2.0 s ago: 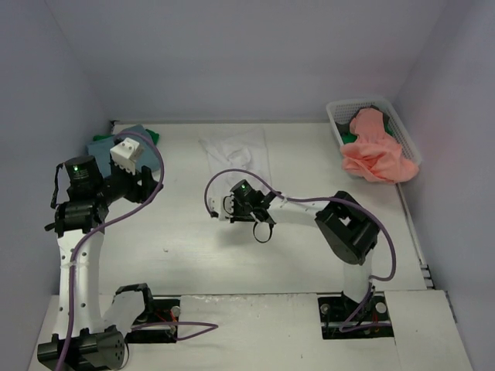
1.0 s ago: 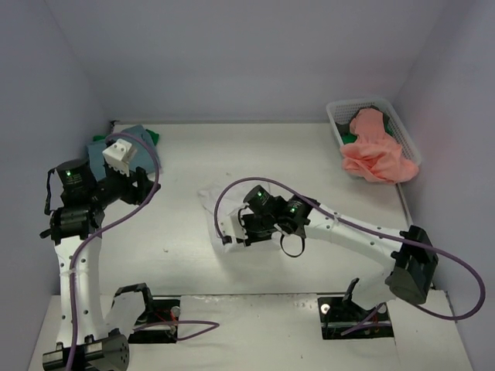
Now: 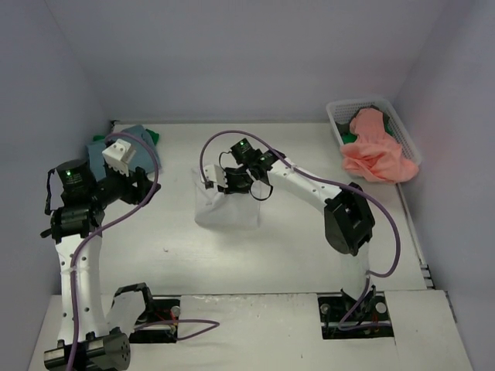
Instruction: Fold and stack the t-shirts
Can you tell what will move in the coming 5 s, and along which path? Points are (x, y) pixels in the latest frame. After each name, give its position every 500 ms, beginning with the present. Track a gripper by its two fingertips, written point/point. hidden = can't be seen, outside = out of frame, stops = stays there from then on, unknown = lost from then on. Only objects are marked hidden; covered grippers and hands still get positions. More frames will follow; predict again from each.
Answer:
white t-shirt: (227, 196) (224, 180) (222, 176) (223, 165) (224, 158) (225, 156) (224, 156) (223, 157) (223, 167) (222, 206) (222, 227)
robot's right gripper: (229, 192)/(228, 192) (227, 170)/(227, 169) (224, 167)/(224, 166) (226, 149)/(226, 149) (230, 145)/(231, 141) (239, 141)/(243, 133) (238, 143)/(241, 137) (229, 151)/(229, 150) (225, 164)/(226, 163) (224, 209)/(224, 208) (228, 213)/(228, 205)

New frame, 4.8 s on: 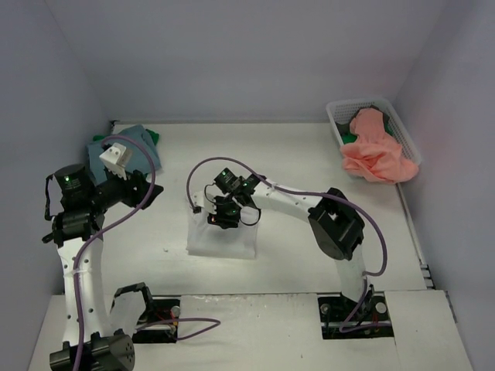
white t-shirt: (222, 227) (222, 227) (221, 226) (221, 226) (219, 224) (219, 223) (220, 223) (220, 222) (230, 210) stops
robot's left gripper: (148, 181)/(162, 187) (148, 181)/(162, 187) (149, 182)/(162, 188) (149, 182)/(162, 188) (150, 182)/(163, 188) (160, 192)/(169, 198) (179, 211)/(185, 212) (183, 222)/(190, 219) (186, 220)/(192, 215) (197, 212)/(204, 206) (201, 210)/(207, 204)
robot's right gripper: (224, 227)/(224, 220) (229, 209)/(230, 200) (228, 215)/(228, 206) (220, 219)/(220, 218) (218, 218)/(218, 215) (218, 208)/(218, 207) (217, 230)/(217, 230) (219, 236)/(219, 236) (233, 216)/(233, 216) (232, 216)/(232, 216) (225, 205)/(225, 205)

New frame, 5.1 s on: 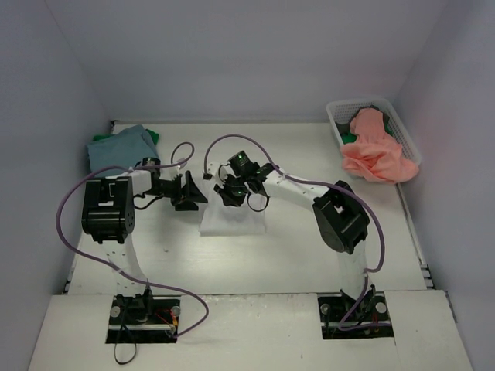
white t-shirt: (231, 206) (230, 206) (230, 205) (234, 205) (236, 205) (238, 205) (241, 206) (243, 208) (242, 206) (225, 190) (205, 174)
robot's left gripper: (201, 210)/(208, 204) (202, 210)/(208, 204) (204, 211)/(211, 205) (208, 213)/(214, 207) (209, 213)/(215, 207) (216, 212)/(222, 206) (219, 213)/(225, 207) (235, 214)/(236, 213) (230, 209)/(231, 208) (212, 190)/(212, 189) (204, 173)/(204, 173)
robot's right gripper: (225, 205)/(225, 205) (214, 203)/(214, 203) (214, 202)/(214, 202) (225, 176)/(225, 176) (238, 199)/(238, 199) (238, 213)/(238, 213) (236, 216)/(236, 216) (238, 217)/(238, 217) (240, 212)/(240, 212) (261, 183)/(261, 183) (263, 186)/(263, 186)

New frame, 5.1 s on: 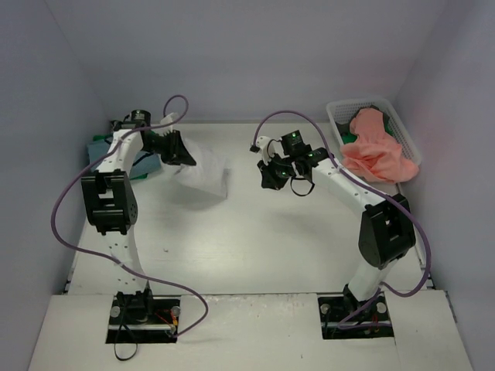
white t-shirt: (200, 169) (171, 150) (162, 146) (154, 142) (146, 138) (133, 149) (132, 154) (129, 155) (126, 156) stops
robot's left gripper: (195, 166)/(196, 166) (169, 146)/(170, 146) (169, 138)/(169, 138) (163, 138)/(164, 138) (142, 135)/(143, 135) (123, 151)/(123, 151) (106, 162)/(107, 162) (107, 162)/(109, 162) (109, 156)/(116, 156) (98, 148)/(108, 150) (96, 130)/(108, 133)
robot's right gripper: (263, 187)/(263, 187) (262, 188)/(262, 188) (262, 189)/(262, 189) (261, 189)/(261, 189) (261, 190)/(261, 190) (260, 191)/(260, 191) (259, 192)/(259, 192) stops

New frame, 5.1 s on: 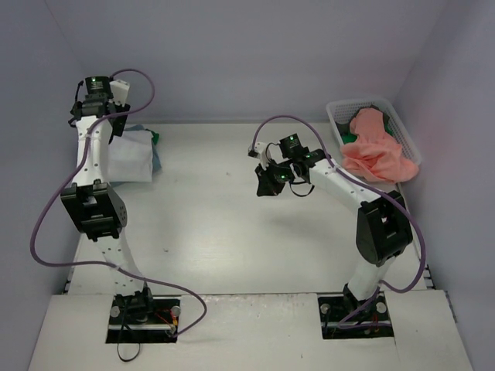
salmon pink t-shirt: (376, 152) (376, 152) (376, 152) (376, 152) (376, 152) (376, 152) (376, 152) (375, 152) (374, 152) (367, 139) (357, 126)
robot's left gripper: (102, 129)/(114, 133) (106, 144)/(117, 147) (99, 146)/(109, 149) (100, 145)/(111, 148) (118, 117)/(129, 120) (165, 143)/(175, 147) (179, 159)/(191, 165) (178, 161)/(190, 168) (175, 163)/(188, 170) stops
robot's right gripper: (258, 195)/(258, 195) (258, 196)/(258, 196) (258, 195)/(258, 195) (258, 196)/(258, 196) (269, 187)/(270, 186) (319, 142)/(332, 135) (365, 161)/(387, 153) (379, 175)/(400, 169) (380, 165)/(380, 165) (378, 131)/(378, 131) (376, 86)/(376, 86)

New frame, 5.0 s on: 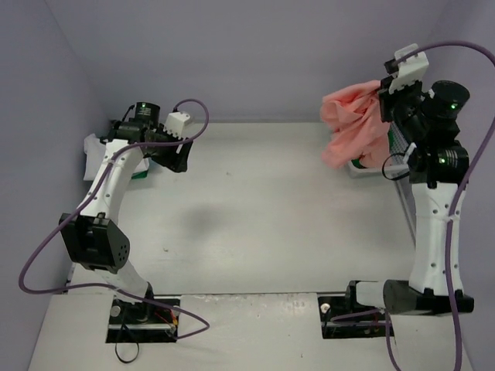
salmon pink t-shirt: (358, 124) (305, 167) (266, 191) (260, 196) stops
robot's left gripper: (172, 163)/(185, 170) (171, 167)/(184, 174) (170, 169)/(183, 176) (171, 172)/(184, 179) (182, 180)/(195, 189) (182, 183)/(194, 192) (181, 183)/(194, 192) (184, 184)/(196, 194) (192, 196)/(203, 206) (223, 208)/(231, 224) (247, 212)/(254, 228)
robot's right gripper: (377, 88)/(377, 88) (310, 108)/(310, 108) (289, 138)/(297, 133) (287, 182)/(303, 168) (277, 203)/(290, 187) (280, 212)/(291, 197) (282, 218)/(292, 204) (289, 212)/(296, 203) (292, 205)/(292, 205) (302, 198)/(302, 198) (304, 198)/(304, 198)

